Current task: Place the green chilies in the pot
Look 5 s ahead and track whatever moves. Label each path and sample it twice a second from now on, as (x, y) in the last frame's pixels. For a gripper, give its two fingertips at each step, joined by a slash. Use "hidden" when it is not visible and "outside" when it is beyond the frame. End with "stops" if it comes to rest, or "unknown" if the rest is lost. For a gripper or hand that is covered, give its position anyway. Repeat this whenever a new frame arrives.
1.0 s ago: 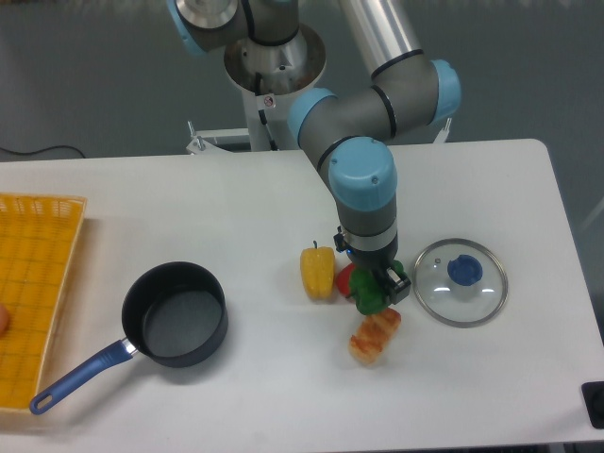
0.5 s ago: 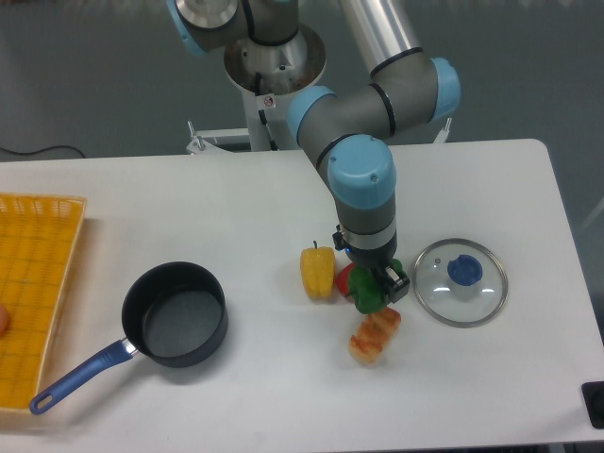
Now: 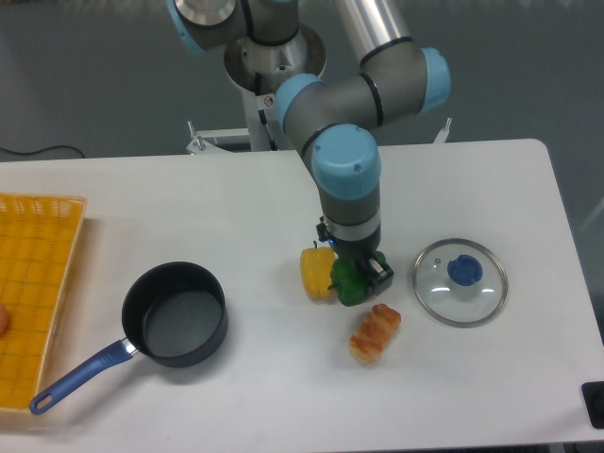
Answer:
green bell pepper: (354, 279) (309, 277) (256, 287) (203, 297) (174, 305) stops
gripper: (370, 287)/(349, 264) (327, 285)/(306, 262) (257, 292)/(236, 271) (197, 312)/(176, 291) (184, 311)/(164, 290) (188, 319)/(163, 292) (195, 321)/(165, 287) (220, 317)/(186, 285) (261, 308)/(231, 271) (332, 290)/(300, 251) (374, 287)/(343, 246)

